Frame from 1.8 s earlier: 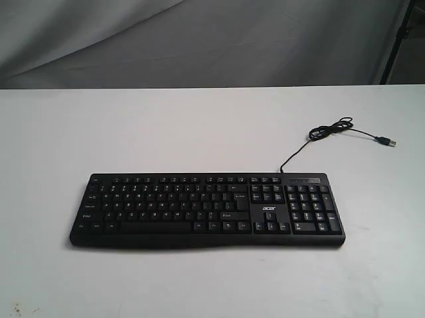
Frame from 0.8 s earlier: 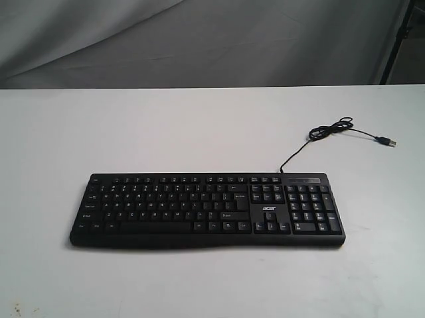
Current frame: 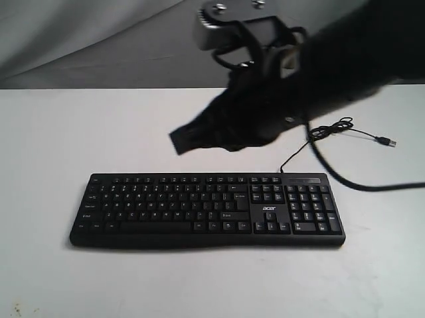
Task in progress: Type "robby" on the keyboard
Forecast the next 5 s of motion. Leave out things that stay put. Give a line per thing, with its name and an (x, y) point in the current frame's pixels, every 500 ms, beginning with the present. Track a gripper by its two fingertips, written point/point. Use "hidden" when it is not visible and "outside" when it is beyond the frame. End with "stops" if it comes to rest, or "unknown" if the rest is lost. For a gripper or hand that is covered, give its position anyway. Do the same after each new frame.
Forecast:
robot's right gripper: (206, 136)/(206, 136) (133, 161)/(133, 161) (121, 170)/(121, 170) (133, 188)/(133, 188) (136, 189)/(136, 189) (135, 190)/(135, 190) (136, 189)/(136, 189) (189, 186)/(189, 186) (188, 186)/(188, 186) (188, 186)/(188, 186) (189, 191)/(189, 191)

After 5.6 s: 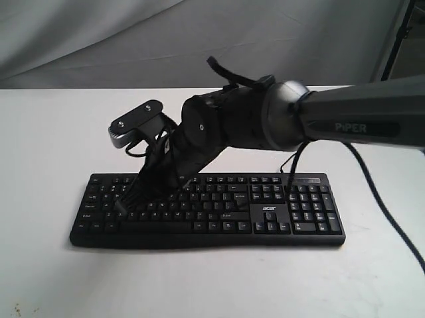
robot's right gripper: (149, 188)/(149, 188) (146, 206)/(146, 206) (150, 214)/(150, 214) (150, 208)/(150, 208) (150, 208)/(150, 208) (149, 177)/(149, 177) (152, 186)/(152, 186) (156, 184)/(156, 184) (159, 193)/(159, 193) (155, 154)/(155, 154) (231, 166)/(231, 166)

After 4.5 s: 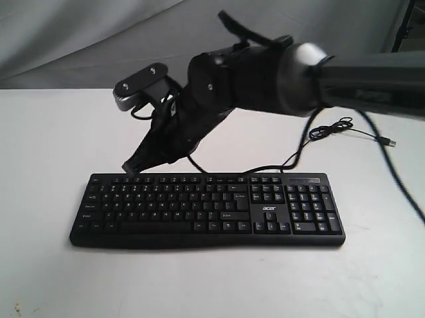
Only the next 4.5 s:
robot's right gripper: (155, 154)/(155, 154) (231, 166)/(231, 166) (240, 149)/(240, 149) (359, 151)/(359, 151) outside outside outside stops

